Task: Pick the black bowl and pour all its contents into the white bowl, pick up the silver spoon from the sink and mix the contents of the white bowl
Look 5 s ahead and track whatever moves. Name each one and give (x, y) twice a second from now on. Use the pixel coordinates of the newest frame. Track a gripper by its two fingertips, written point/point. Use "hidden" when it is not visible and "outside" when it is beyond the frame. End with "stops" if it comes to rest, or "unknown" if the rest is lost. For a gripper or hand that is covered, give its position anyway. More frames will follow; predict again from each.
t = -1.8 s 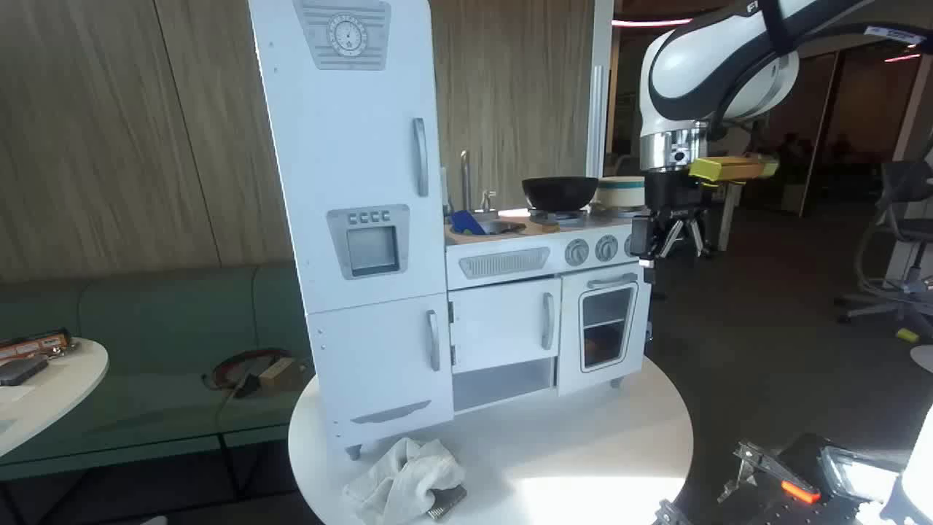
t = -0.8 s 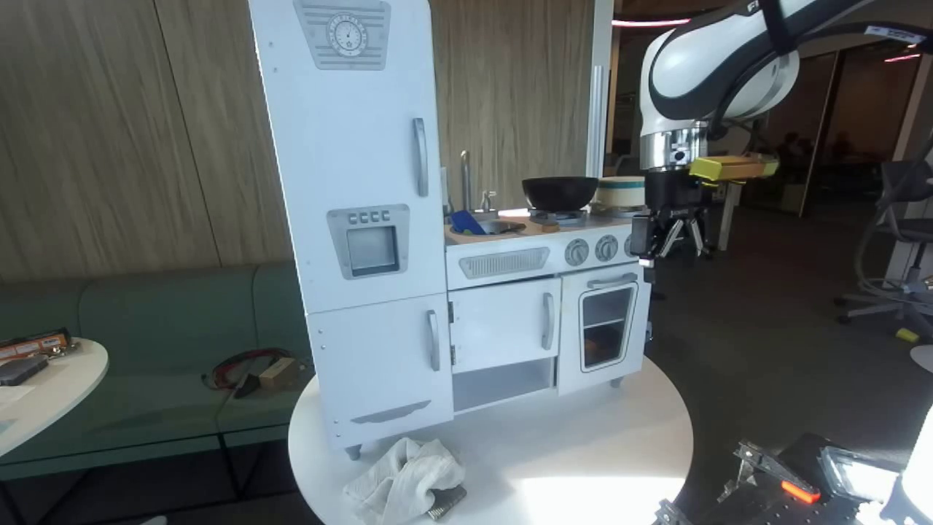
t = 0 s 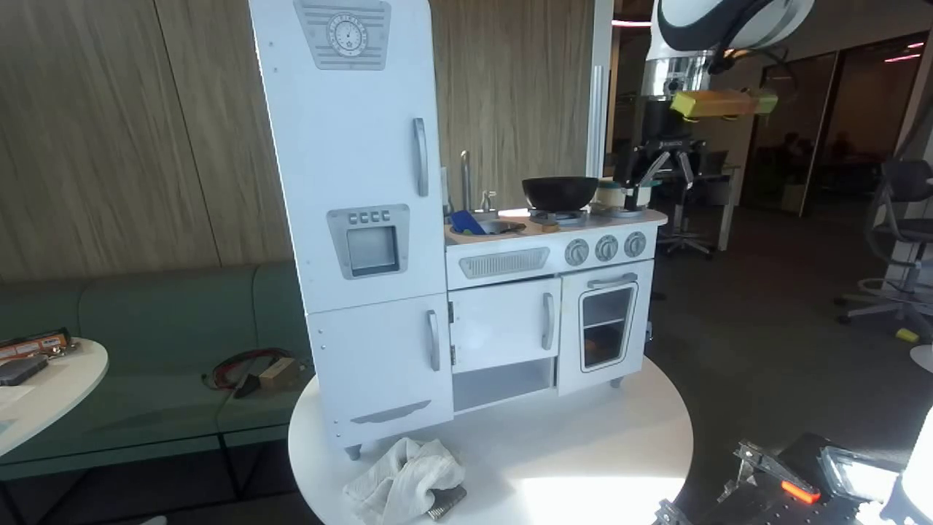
black bowl: (560, 194) (560, 194) (560, 194) (560, 194) (560, 194) (560, 194) (559, 192) (553, 177) (548, 163) (549, 141) (571, 116)
gripper: (674, 202)/(632, 208) (641, 146)/(600, 160) (596, 136)/(562, 154) (570, 144)/(541, 158) (560, 169)/(534, 179) (549, 187)/(523, 195) (541, 201)/(525, 205) (534, 199)/(530, 200) (523, 176)/(520, 176) (524, 136)/(520, 136) (548, 106)/(545, 105)

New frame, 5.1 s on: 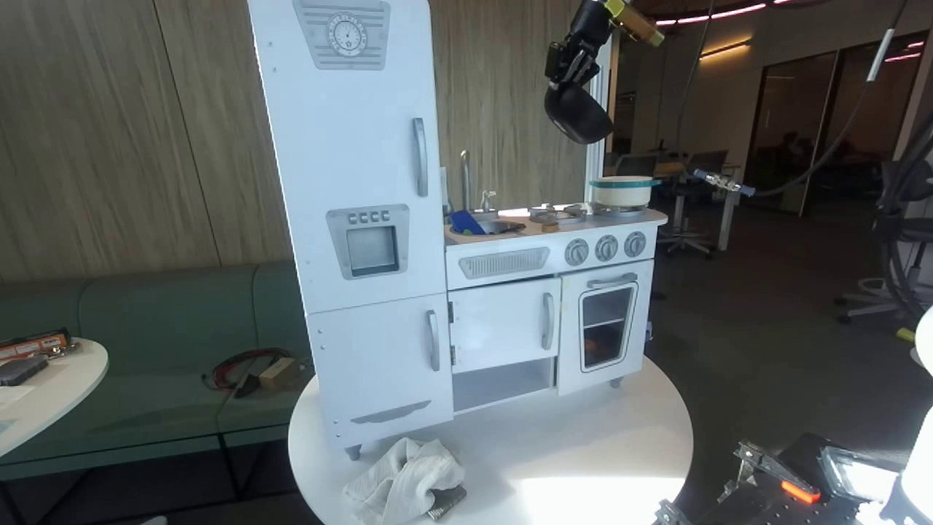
black bowl: (579, 114) (584, 122) (586, 124) (600, 129) (599, 137) (592, 124) (600, 111) (606, 120) (604, 133) (593, 129) (581, 146)
gripper: (556, 105)/(553, 103) (568, 111)/(565, 109) (569, 111)/(566, 108) (586, 114)/(584, 111) (582, 129)/(580, 126) (580, 109)/(579, 106) (593, 89)/(593, 85) (601, 96)/(600, 92) (597, 116)/(597, 112) (584, 110)/(583, 106) (566, 137)/(564, 136)

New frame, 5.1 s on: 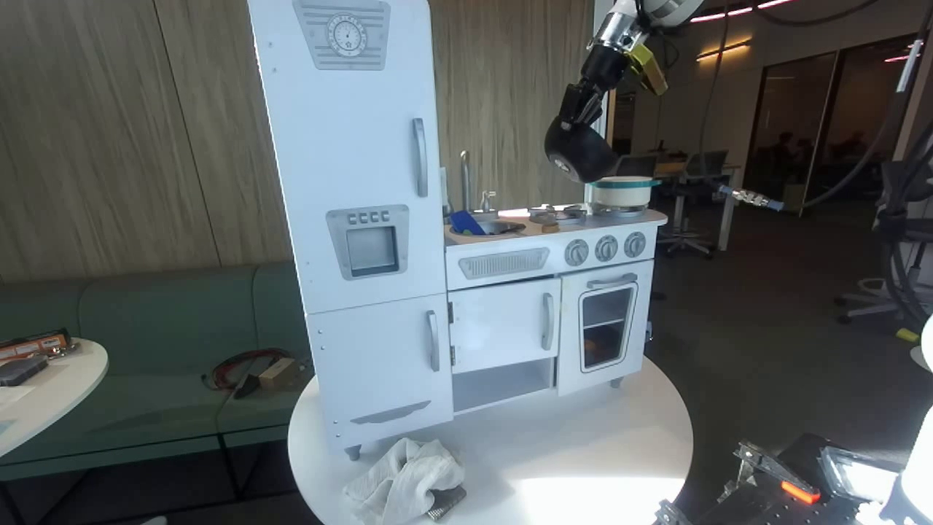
black bowl: (580, 150) (578, 171) (574, 184) (563, 190) stops
gripper: (564, 144)/(563, 143) (562, 174)/(560, 174) (561, 190)/(559, 191) (549, 197)/(547, 199) (548, 198)/(546, 200) (549, 202)/(544, 206) (543, 193)/(530, 206) (529, 172)/(512, 192) (539, 184)/(520, 204) (546, 204)/(525, 222) (545, 218)/(525, 235)

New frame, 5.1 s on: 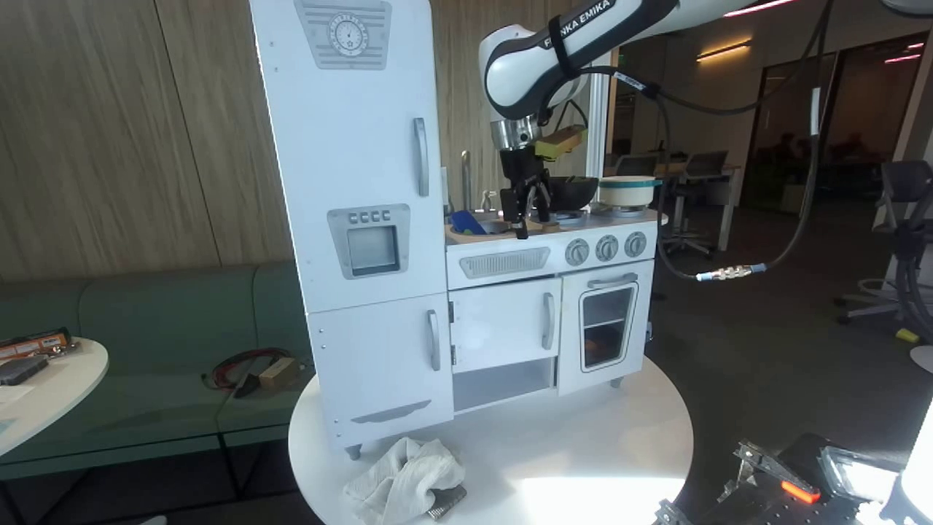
silver spoon: (501, 229) (501, 229) (501, 222) (498, 206) (496, 190) (524, 139) (586, 99) (614, 114) (636, 137) (637, 157) (632, 170)
gripper: (544, 220)/(525, 237) (533, 219)/(514, 235) (524, 225)/(516, 232) (522, 226)/(521, 227) (520, 189)/(519, 190) (546, 141)/(544, 142) (609, 97)/(606, 98) (653, 101)/(650, 102) (657, 134)/(654, 135) (651, 155)/(649, 156) (649, 169)/(646, 169)

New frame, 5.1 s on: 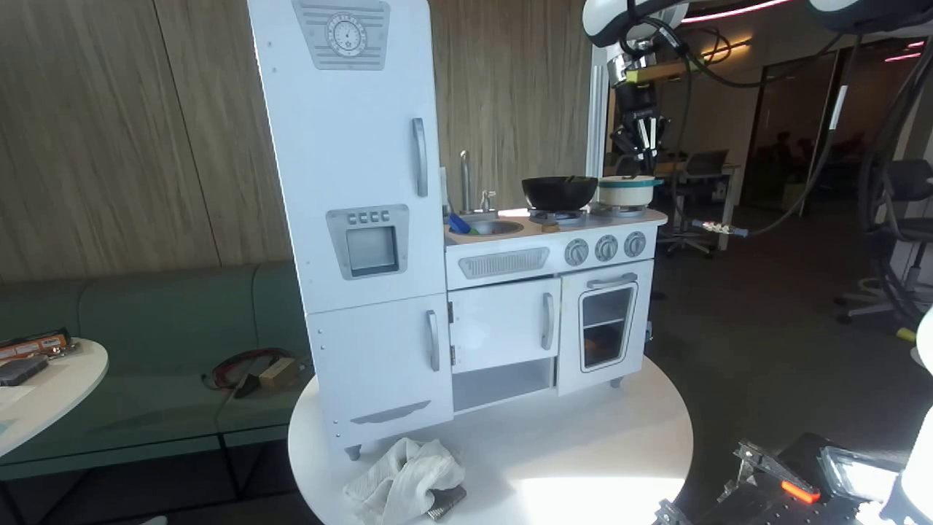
silver spoon: (631, 172) (632, 176) (621, 182) (612, 184) (612, 181) (623, 175) (624, 181) (615, 185) (612, 179) (604, 159) (575, 150)
gripper: (650, 169)/(647, 170) (655, 171)/(652, 171) (641, 179)/(638, 180) (626, 179)/(623, 179) (627, 174)/(625, 174) (641, 168)/(639, 168) (646, 175)/(643, 175) (633, 180)/(630, 180) (632, 173)/(630, 174) (629, 146)/(627, 146) (595, 144)/(593, 145)

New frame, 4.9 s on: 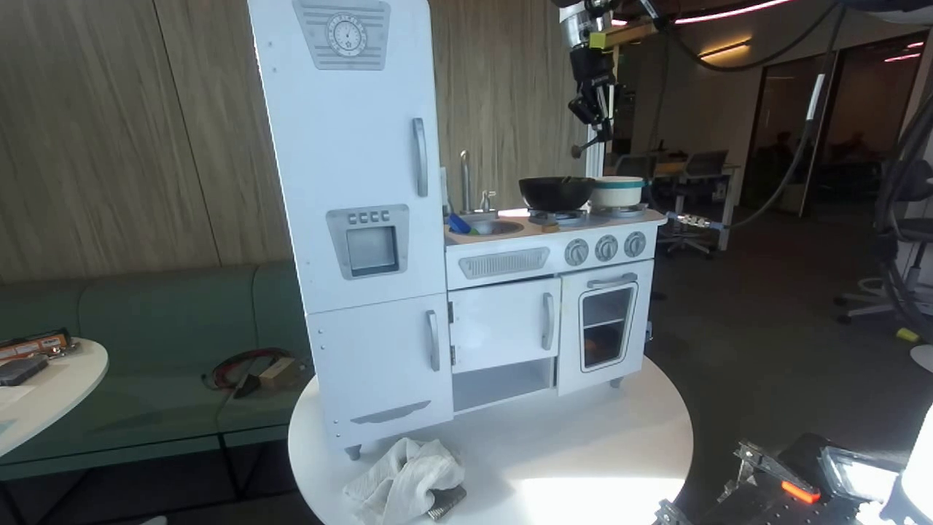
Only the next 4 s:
silver spoon: (588, 144) (544, 164) (522, 179) (516, 204) (508, 217) (499, 227) stops
gripper: (607, 140)/(605, 140) (567, 159)/(565, 160) (547, 172)/(545, 173) (543, 193)/(542, 195) (541, 210)/(537, 215) (534, 172)/(516, 186) (586, 105)/(553, 121) (644, 104)/(610, 121) (656, 136)/(623, 153)

